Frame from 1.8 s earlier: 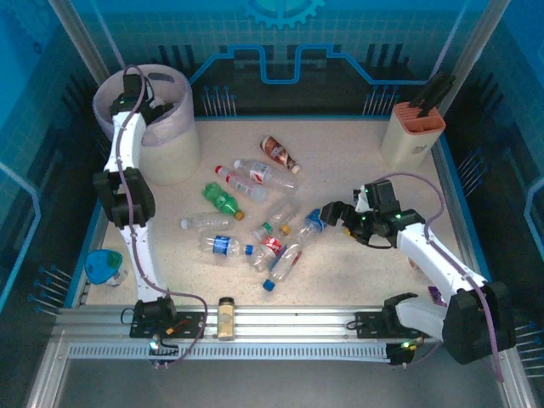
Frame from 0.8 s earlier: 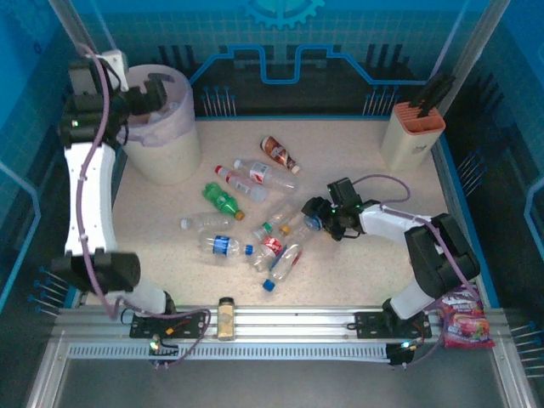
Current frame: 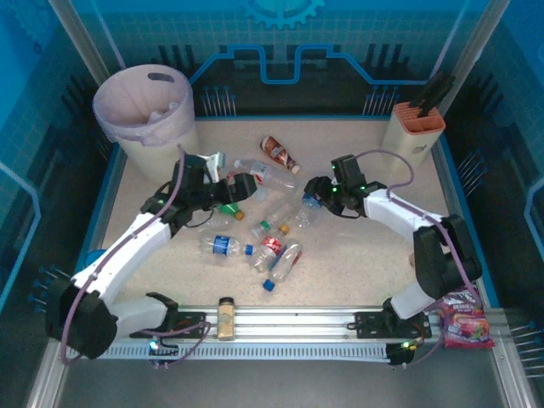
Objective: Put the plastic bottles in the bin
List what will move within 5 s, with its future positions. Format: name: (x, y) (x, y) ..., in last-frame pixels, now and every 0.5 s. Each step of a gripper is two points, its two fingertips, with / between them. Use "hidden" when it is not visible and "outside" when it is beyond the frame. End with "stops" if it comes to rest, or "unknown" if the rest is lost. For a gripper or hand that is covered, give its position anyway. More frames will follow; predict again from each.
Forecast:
blue-label bottle with white cap: (308, 209) (303, 181) (299, 177) (296, 165) (251, 113) (173, 67) (141, 80) (149, 101) (153, 108) stops
robot's left gripper: (232, 191)/(255, 184) (288, 193)/(306, 188) (299, 191)/(309, 187) (297, 189)/(308, 186) (258, 123)/(272, 122) (157, 76)/(172, 69) (142, 98)/(156, 90) (149, 120)/(163, 113) (145, 120)/(170, 109) (110, 81)/(144, 73) (144, 112)/(180, 109)
robot's right gripper: (309, 192)/(321, 201) (299, 171)/(310, 178) (296, 166)/(305, 173) (308, 156)/(321, 169) (325, 184)/(341, 196) (327, 199)/(344, 210) (328, 210)/(346, 221) (323, 217)/(343, 229) (294, 240)/(315, 250) (285, 245)/(305, 255) (287, 246)/(301, 254)

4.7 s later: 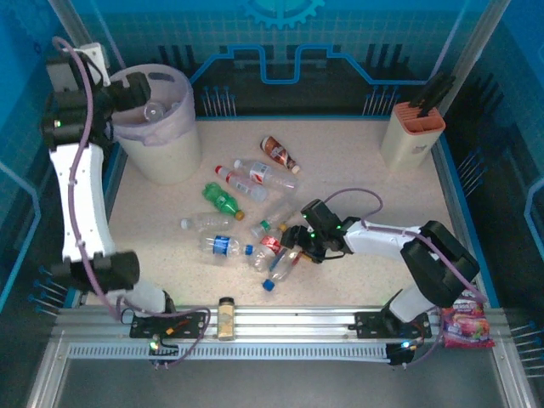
clear bottle with blue cap: (284, 264) (290, 253) (299, 226) (309, 196) (306, 188) (305, 186) (294, 164) (236, 109) (163, 76) (151, 91) (153, 108)
robot's left gripper: (102, 91)/(140, 83) (174, 132)/(208, 130) (257, 173)/(280, 173) (295, 191)/(311, 188) (301, 196)/(311, 192) (302, 195)/(311, 192) (298, 178)/(307, 176) (234, 110)/(247, 108) (142, 74)/(157, 67) (147, 103)/(161, 97) (143, 114)/(169, 105)
robot's right gripper: (284, 246)/(302, 256) (292, 238)/(305, 247) (320, 187)/(331, 194) (310, 175)/(319, 182) (307, 169)/(315, 176) (306, 166)/(317, 176) (326, 158)/(340, 172) (328, 190)/(345, 202) (318, 199)/(338, 209) (315, 204)/(336, 213) (300, 208)/(322, 217)

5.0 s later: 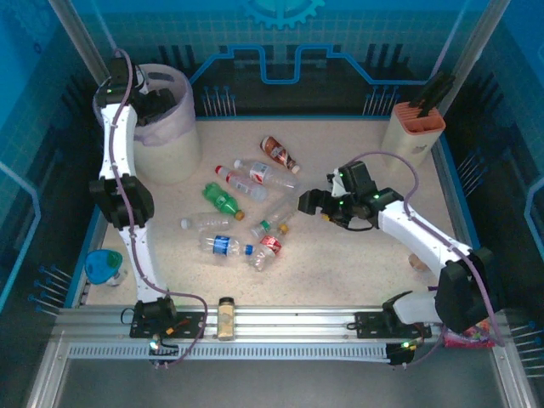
clear bottle with green neck band: (278, 218) (278, 218) (278, 217) (277, 216) (278, 213) (286, 196) (287, 181) (284, 177) (283, 176) (247, 147) (186, 99)
robot's left gripper: (143, 114)/(168, 105) (121, 90)/(153, 82) (152, 119)/(190, 121) (204, 184)/(235, 185) (216, 183)/(245, 182) (246, 175)/(271, 176) (267, 175)/(288, 175) (274, 176)/(288, 175) (275, 175)/(287, 174) (255, 139)/(267, 139) (168, 81)/(183, 78)
robot's right gripper: (300, 208)/(323, 217) (287, 205)/(310, 220) (285, 199)/(305, 216) (281, 197)/(298, 215) (283, 197)/(296, 210) (291, 174)/(304, 185) (284, 156)/(296, 164) (283, 152)/(293, 160) (288, 144)/(300, 160) (321, 150)/(338, 165) (327, 185)/(348, 197)

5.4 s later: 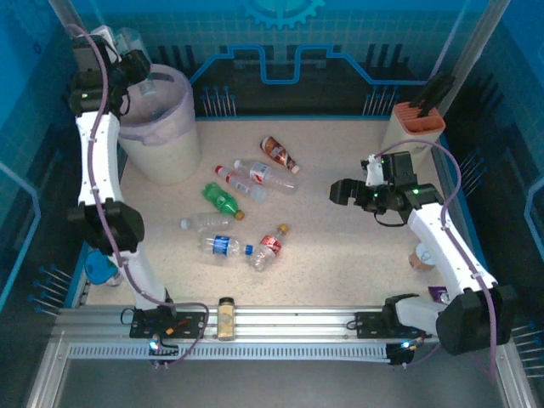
clear bottle with green neck band: (138, 61) (149, 97) (147, 113) (145, 116) stops
red-label bottle with yellow cap: (268, 248) (268, 248) (268, 248) (268, 248) (268, 248) (268, 248) (264, 247) (275, 241) (292, 209) (292, 196) (289, 194)
robot's left gripper: (126, 66)/(141, 60) (145, 106)/(158, 100) (140, 115)/(163, 107) (121, 91)/(154, 84) (118, 91)/(154, 85) (199, 157)/(224, 153) (217, 194)/(238, 185) (225, 192)/(245, 183) (269, 201)/(289, 198) (287, 199)/(307, 198) (289, 199)/(302, 199)
robot's right gripper: (332, 195)/(357, 201) (330, 195)/(354, 200) (323, 198)/(348, 204) (305, 202)/(329, 211) (276, 228)/(301, 241) (265, 227)/(286, 241) (267, 230)/(278, 239) (283, 224)/(289, 229) (305, 186)/(310, 189) (297, 179)/(301, 182) (295, 174)/(301, 179)

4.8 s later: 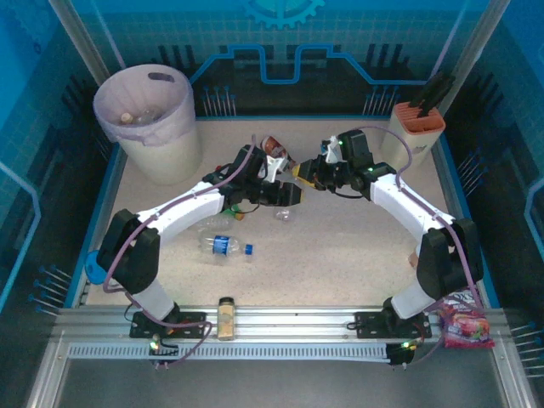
red-label bottle with yellow cap: (290, 195) (288, 193) (238, 118) (174, 77) (145, 91) (144, 108) stops
brown coffee bottle: (279, 154) (279, 154) (279, 154) (279, 154) (279, 154) (279, 154) (279, 154) (279, 154) (279, 154) (283, 155) (295, 159)
robot's left gripper: (289, 200)/(302, 200) (287, 198)/(299, 198) (247, 122)/(261, 121) (162, 80)/(175, 75) (148, 114)/(161, 109) (143, 121)/(171, 113) (124, 97)/(158, 92) (192, 147)/(225, 151) (222, 191)/(248, 185) (228, 185)/(252, 178) (245, 175)/(264, 163)
robot's right gripper: (296, 175)/(300, 178) (303, 167)/(318, 179) (316, 177)/(335, 187) (299, 205)/(323, 206) (294, 213)/(317, 214) (287, 210)/(309, 213) (296, 187)/(317, 179) (288, 162)/(306, 156) (284, 170)/(303, 165) (289, 170)/(299, 167) (304, 178)/(312, 176)

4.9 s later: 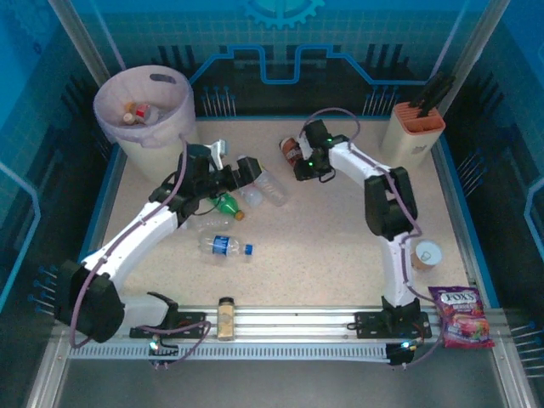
brown coffee bottle: (295, 158) (293, 161) (291, 165) (289, 168) (278, 156) (171, 72) (146, 76) (154, 93) (161, 106) stops
robot's left gripper: (239, 178)/(260, 168) (270, 165)/(284, 151) (282, 174)/(297, 160) (288, 170)/(296, 162) (274, 155)/(283, 148) (164, 71)/(177, 63) (133, 75)/(147, 67) (144, 112)/(162, 103) (134, 101)/(162, 88) (149, 89)/(183, 84) (208, 150)/(237, 150)
robot's right gripper: (300, 176)/(308, 174) (302, 192)/(310, 191) (294, 197)/(300, 197) (288, 193)/(298, 194) (298, 186)/(318, 188) (303, 200)/(325, 201) (301, 209)/(323, 208) (286, 215)/(311, 205) (270, 198)/(293, 184) (263, 196)/(285, 183) (266, 200)/(281, 191)

